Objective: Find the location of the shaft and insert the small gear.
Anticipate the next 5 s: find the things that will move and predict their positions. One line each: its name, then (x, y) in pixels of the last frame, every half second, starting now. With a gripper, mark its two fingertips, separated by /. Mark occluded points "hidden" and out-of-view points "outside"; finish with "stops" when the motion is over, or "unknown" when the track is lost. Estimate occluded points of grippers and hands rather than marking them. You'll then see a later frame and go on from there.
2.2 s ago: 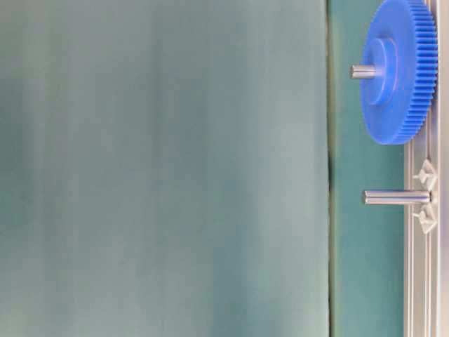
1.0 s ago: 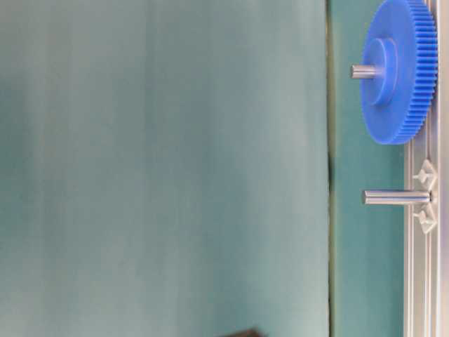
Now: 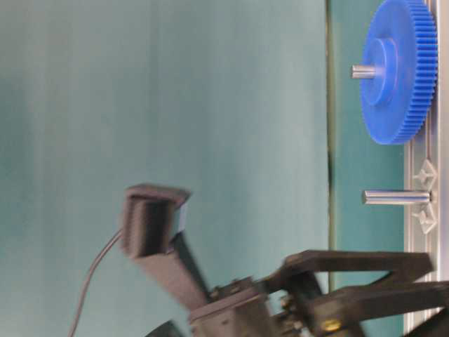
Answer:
small blue gear: hidden hidden hidden hidden hidden hidden hidden hidden (409, 251) (351, 230) (357, 209)
black robot gripper: (448, 292)/(431, 263) outside outside outside outside outside outside outside (410, 266)/(390, 249) (346, 236)/(327, 227) (354, 212)/(335, 206)

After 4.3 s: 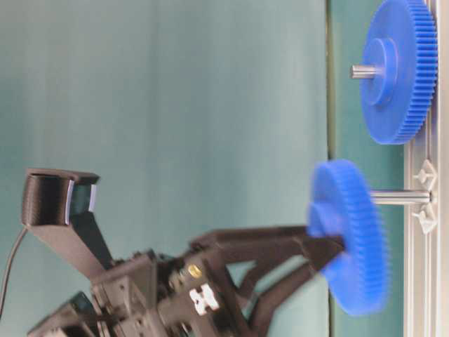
small blue gear: (349, 237) (355, 217) (360, 196) (360, 187) (359, 186) (359, 190) (360, 204) (360, 198) stops
black robot gripper: (343, 244)/(324, 234) (351, 221)/(332, 214) (358, 197)/(340, 193) (359, 188)/(341, 184) (358, 188)/(341, 183) (358, 195)/(342, 188) (360, 215)/(343, 206) (360, 203)/(342, 194) (352, 198)/(337, 191) (314, 194)/(302, 188) (276, 190)/(268, 184)

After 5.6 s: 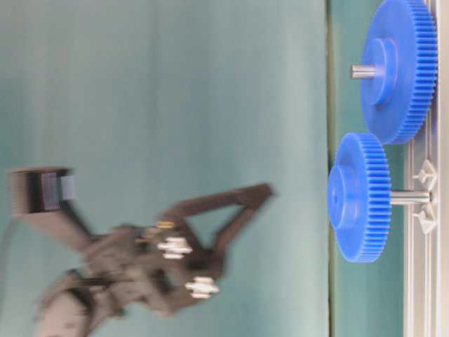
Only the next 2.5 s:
small blue gear: (360, 197) (394, 197) stops
black robot gripper: (273, 192)/(267, 187) (327, 185)/(322, 180) (254, 204)/(247, 196) (224, 241)/(215, 233) (207, 282)/(196, 272) (209, 286)/(198, 276)

